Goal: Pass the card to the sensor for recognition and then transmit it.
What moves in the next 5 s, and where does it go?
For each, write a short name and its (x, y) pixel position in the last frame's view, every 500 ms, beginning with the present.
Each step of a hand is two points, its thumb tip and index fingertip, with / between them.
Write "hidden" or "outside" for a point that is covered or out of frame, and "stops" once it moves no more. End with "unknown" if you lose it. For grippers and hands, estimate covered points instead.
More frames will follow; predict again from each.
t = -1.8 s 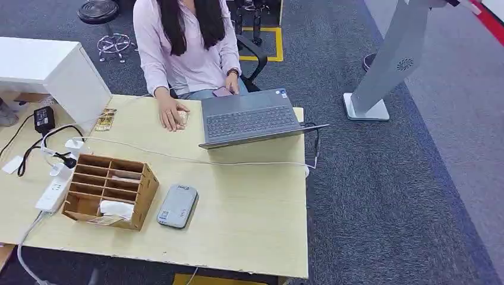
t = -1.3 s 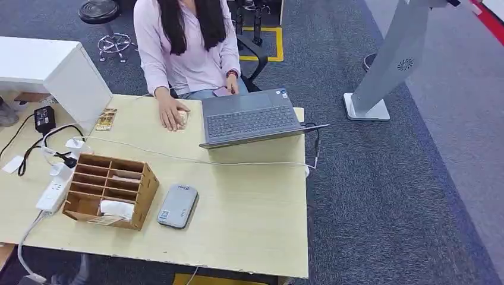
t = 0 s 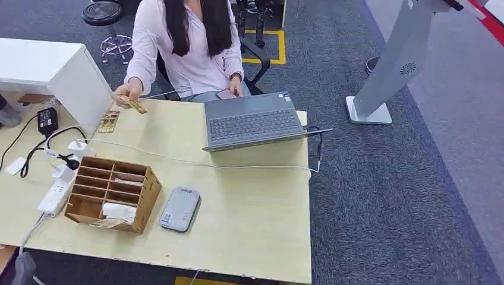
gold patterned card: (135, 105) (117, 113) (99, 120) (100, 117) (102, 114) (132, 132) (158, 164) (172, 190) (169, 203) (169, 208) (172, 206)
robot hand: (25, 254)/(14, 260) (63, 192)/(33, 168) (102, 131)/(52, 77) (105, 126)/(82, 94) (104, 117)/(104, 110) (142, 131)/(143, 125) (169, 163)/(170, 156) (183, 190)/(184, 182) (178, 204)/(180, 197) (174, 209)/(176, 203) (176, 208)/(177, 201)
human hand on the left: (132, 100)/(124, 104) (119, 101)/(111, 106) (105, 102)/(99, 108) (106, 102)/(99, 106) (135, 92)/(128, 95) (218, 91)/(217, 98) stops

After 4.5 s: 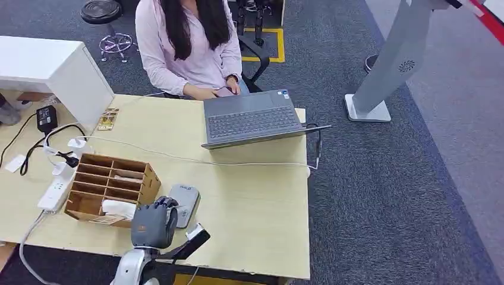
gold patterned card: (169, 208) (172, 206) (157, 167) (129, 107) (112, 74) (142, 94) (180, 123) (184, 130) stops
robot hand: (174, 209)/(176, 203) (176, 208)/(177, 201) (162, 169)/(163, 163) (134, 110)/(132, 101) (117, 80)/(112, 59) (130, 95)/(119, 54) (143, 131)/(126, 83) (150, 185)/(132, 143) (156, 221)/(147, 179) (143, 234)/(138, 192) (114, 236)/(109, 191)
human hand on the left: (218, 93)/(217, 99) (218, 93)/(217, 99) (214, 90)/(215, 97) (176, 94)/(172, 102) (134, 91)/(126, 100) (146, 90)/(141, 99) (181, 112)/(179, 122) (188, 116)/(187, 126) (187, 114)/(185, 122) (187, 117)/(185, 125) (187, 118)/(187, 126)

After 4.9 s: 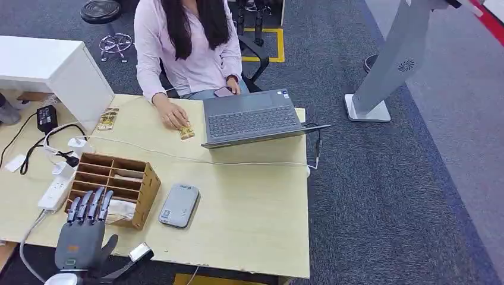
beige printed card: (106, 220) (106, 220) (106, 220) (106, 220) (106, 220) (107, 218) (110, 211) (114, 201) (119, 190) (111, 148) (107, 92)
robot hand: (115, 236)/(110, 191) (109, 234)/(104, 190) (106, 230)/(100, 186) (109, 230)/(102, 186) (111, 229)/(104, 185) (111, 226)/(106, 189) (106, 214)/(107, 205) (110, 204)/(112, 195) (114, 193)/(117, 184) (110, 151)/(113, 143) (104, 95)/(105, 88)
human hand on the left: (187, 118)/(187, 126) (187, 118)/(187, 127) (187, 118)/(186, 127) (187, 120)/(184, 127) (187, 120)/(185, 127) (187, 119)/(186, 127) (186, 117)/(184, 127) (180, 117)/(176, 129) (174, 117)/(168, 131) (156, 128)/(147, 137) (134, 109)/(116, 130)

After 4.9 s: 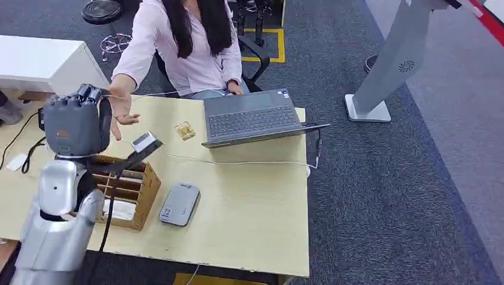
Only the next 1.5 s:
beige printed card: (109, 96) (100, 74) (119, 81) (175, 121)
robot hand: (105, 99)/(106, 92) (101, 80)/(100, 69) (104, 86)/(97, 56) (103, 145)/(52, 106)
human hand on the left: (139, 117)/(119, 139) (114, 81)/(103, 93) (115, 81)/(112, 92) (176, 110)/(170, 118)

